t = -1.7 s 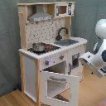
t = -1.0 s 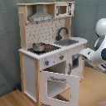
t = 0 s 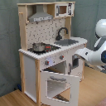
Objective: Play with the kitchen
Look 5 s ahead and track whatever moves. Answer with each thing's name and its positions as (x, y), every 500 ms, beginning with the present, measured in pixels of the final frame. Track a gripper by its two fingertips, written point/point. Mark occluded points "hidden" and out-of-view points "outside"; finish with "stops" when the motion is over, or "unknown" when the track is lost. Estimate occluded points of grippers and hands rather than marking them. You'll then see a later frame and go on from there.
gripper: (80, 58)/(88, 65) (78, 59)/(87, 65) (76, 59)/(85, 66) (74, 61)/(83, 67) (73, 62)/(82, 67) (71, 63)/(81, 68) (71, 63)/(80, 68) (70, 64)/(79, 69) (69, 66)/(78, 70) (67, 68)/(74, 72) (65, 70)/(71, 75)

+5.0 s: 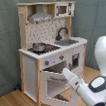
gripper: (65, 70)/(71, 75) (65, 73)/(70, 79) (65, 75)/(69, 82) (66, 77)/(69, 84) (67, 77)/(69, 85) (69, 77)/(71, 85) (72, 77)/(72, 85) (73, 76)/(73, 85) (74, 76)/(74, 84) (72, 74)/(73, 83) (69, 75)/(70, 83)

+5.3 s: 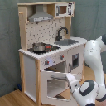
white oven door with window: (60, 89) (60, 89) (60, 88) (59, 86) (58, 85) (57, 84) (56, 82) (54, 81) stops
gripper: (66, 77)/(68, 85) (65, 81)/(68, 88) (65, 80)/(68, 87) (66, 78)/(70, 84) (67, 75)/(71, 82) (66, 72)/(70, 79) (65, 69)/(68, 76) (64, 65)/(67, 73) (65, 64)/(67, 71) (66, 62)/(69, 69) (67, 59)/(70, 66)

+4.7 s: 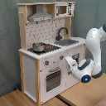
gripper: (66, 61)/(69, 68) (67, 59)/(70, 66) (67, 57)/(72, 64) (67, 57)/(72, 63) (66, 57)/(72, 62) (66, 58)/(72, 61) (65, 60)/(73, 61) (66, 61)/(74, 61) (65, 61)/(73, 60) (64, 60)/(71, 59) (65, 60)/(73, 58)

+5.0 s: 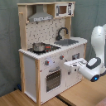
gripper: (65, 60)/(73, 58) (67, 59)/(74, 57) (66, 57)/(73, 56) (64, 56)/(71, 55) (63, 57)/(69, 55) (62, 58)/(68, 56) (60, 58)/(65, 56) (60, 57)/(62, 57) (61, 57)/(61, 57) stops

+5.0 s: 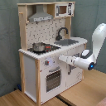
gripper: (61, 57)/(61, 57) (61, 57)/(61, 57) (61, 57)/(61, 57) (61, 57)/(61, 57) (61, 57)/(61, 57) (61, 57)/(61, 57) (60, 54)/(62, 61) (62, 56)/(64, 63) (65, 58)/(67, 65) (65, 56)/(67, 62) (62, 55)/(65, 61)

